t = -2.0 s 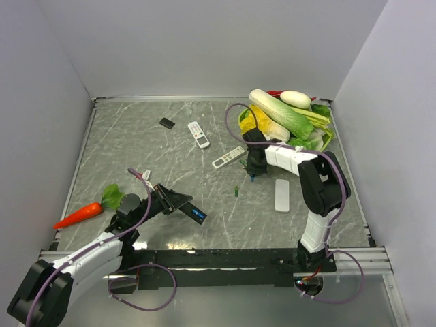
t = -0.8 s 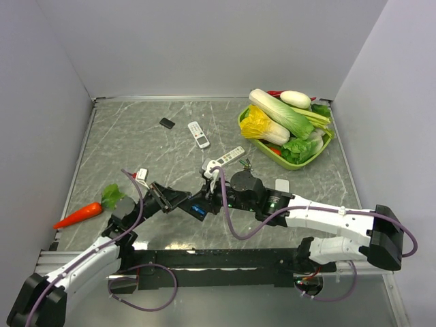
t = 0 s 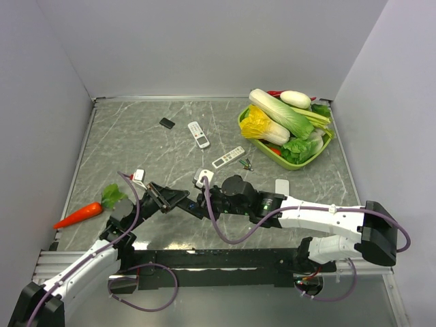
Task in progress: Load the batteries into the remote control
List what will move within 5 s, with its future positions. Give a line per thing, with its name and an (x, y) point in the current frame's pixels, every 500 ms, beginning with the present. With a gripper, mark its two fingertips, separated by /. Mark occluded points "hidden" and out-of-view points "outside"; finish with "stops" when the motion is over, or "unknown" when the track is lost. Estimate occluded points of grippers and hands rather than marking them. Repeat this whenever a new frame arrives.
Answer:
black remote control: (187, 204) (187, 206) (187, 206) (187, 205) (186, 205) (186, 206) (186, 206) (185, 206) (183, 209) stops
blue battery: hidden (195, 210) (195, 210) (196, 212) (196, 213) (195, 213) (195, 213) (195, 213) (193, 216) stops
robot's left gripper: (188, 192)/(188, 191) (187, 193)/(188, 192) (188, 193)/(188, 192) (188, 194)/(188, 193) (188, 194)/(188, 193) (188, 195)/(188, 194) (187, 197)/(188, 196) (186, 195)/(186, 193) (186, 198)/(187, 196) stops
robot's right gripper: (192, 209)/(192, 208) (193, 212)/(194, 208) (193, 210)/(194, 206) (186, 206)/(187, 204) (188, 207)/(189, 206) (188, 209)/(188, 209) (189, 211)/(189, 211) (189, 208)/(189, 208) (190, 212)/(190, 212) (187, 216)/(187, 216) (187, 216)/(187, 216)

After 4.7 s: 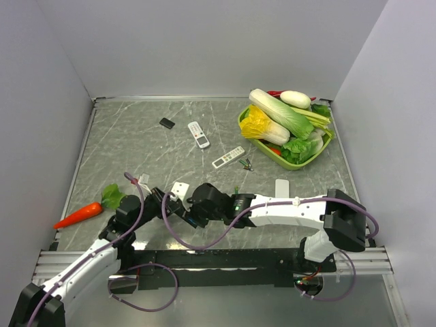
black remote control: (181, 213) (184, 209) (187, 206) (188, 205) (188, 204) (187, 204) (187, 204) (187, 203) (189, 203) (199, 197) (218, 184)
blue battery: (191, 221) (194, 217) (198, 214) hidden hidden (198, 215) (197, 214) (197, 212) (198, 212) (208, 208) (225, 196)
robot's left gripper: (185, 201)/(187, 200) (188, 199)/(189, 198) (192, 194)/(193, 194) (193, 191)/(193, 192) (192, 191)/(193, 192) (192, 191)/(193, 191) (192, 192)/(193, 192) (192, 191)/(193, 191) (194, 190)/(194, 191) (192, 183)/(197, 185) (166, 146)/(185, 137)
robot's right gripper: (188, 217)/(188, 217) (189, 215)/(190, 214) (197, 206)/(205, 192) (193, 215)/(203, 202) (187, 214)/(194, 205) (188, 214)/(191, 210) (191, 217)/(194, 214) (191, 216)/(193, 213) (188, 209)/(191, 207) (196, 209)/(197, 208) (220, 190)/(221, 190)

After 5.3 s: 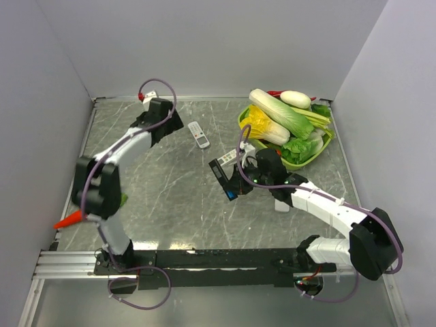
black remote control: (223, 180) (224, 185) (224, 188) (224, 189) (225, 190) (227, 191) (230, 194) (216, 195) (200, 195) (191, 196) (178, 193)
blue battery: (232, 193) (233, 198) (233, 201) (233, 202) (234, 203) (236, 204) (239, 207) (225, 208) (210, 209) (202, 210) (188, 203)
black battery cover: hidden (167, 123) (171, 125) (176, 128) (183, 142) (193, 164) (205, 192) hidden hidden hidden (207, 196)
robot's left gripper: (157, 133)/(177, 124) (148, 126)/(165, 119) (155, 118)/(165, 112) (166, 120)/(169, 118) (184, 132)/(188, 131) (184, 158)/(190, 158) (195, 197)/(207, 197) (188, 185)/(201, 183) (190, 181)/(196, 182) (188, 182)/(189, 182) (176, 175)/(177, 174)
robot's right gripper: (225, 187)/(225, 187) (226, 194)/(227, 193) (226, 195)/(227, 194) (226, 196)/(227, 196) (227, 197)/(228, 197) (229, 198)/(230, 198) (232, 201)/(232, 201) (222, 201)/(222, 200) (202, 204)/(202, 203) (194, 205)/(194, 204) (190, 188)/(199, 183)

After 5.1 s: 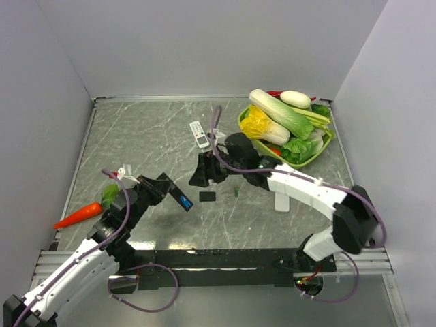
black remote control: (175, 192) (164, 199) (162, 201) (164, 201) (169, 202) (173, 204) (176, 204) (181, 199) (182, 193) stops
blue battery: (185, 201) (174, 208) (173, 209) (175, 209) (180, 211) (184, 213) (187, 213) (192, 208) (193, 203) (193, 203) hidden
robot's left gripper: (168, 181)/(170, 180) (154, 189)/(156, 188) (154, 191)/(156, 190) (155, 191)/(157, 190) (161, 192)/(163, 190) (167, 193)/(168, 191) (169, 193)/(170, 192) (174, 185)/(174, 184) stops
robot's right gripper: (189, 183)/(202, 177) (187, 188)/(202, 182) (185, 201)/(198, 194) (202, 221)/(214, 212) (218, 215)/(232, 206) (225, 214)/(236, 206) (227, 214)/(234, 208) (225, 208)/(232, 202) (208, 204)/(215, 196) (203, 211)/(210, 201) (200, 213)/(206, 203)

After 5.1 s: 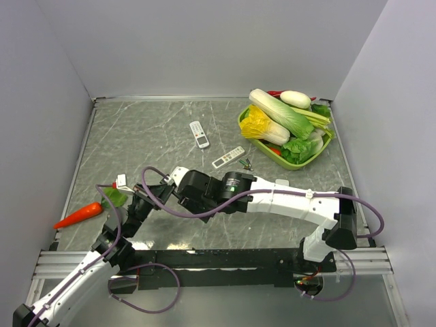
robot's right gripper: (200, 213)/(206, 203) (199, 214)/(205, 204) (197, 212)/(204, 203) (196, 212)/(202, 202) (196, 212)/(202, 203) (193, 215)/(203, 200) (190, 217)/(202, 197) (211, 226)/(210, 201) (204, 230)/(196, 210) (201, 227)/(195, 210) (199, 223)/(194, 208)

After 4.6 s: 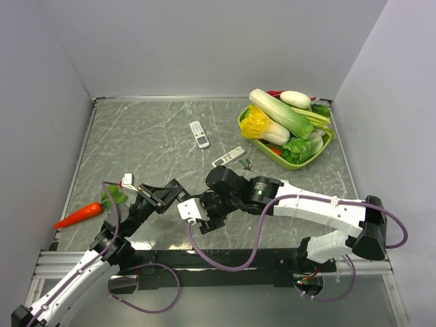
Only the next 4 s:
black remote control: (187, 199) (186, 198) (185, 197) (181, 197) (172, 198) (166, 199) (170, 199) stops
robot's left gripper: (181, 188)/(181, 187) (181, 187)/(181, 186) (180, 186)/(180, 184) (180, 183)/(181, 182) (172, 179)/(175, 178) (164, 187)/(169, 188) (169, 182)/(191, 187) (117, 159)/(140, 146) (98, 167)/(123, 156)
robot's right gripper: (201, 226)/(194, 210) (198, 221)/(193, 207) (195, 218)/(190, 203) (196, 218)/(196, 193) (220, 200)/(237, 182) (242, 195)/(263, 183) (262, 190)/(285, 184) (295, 183)/(319, 188) (315, 183)/(336, 193)

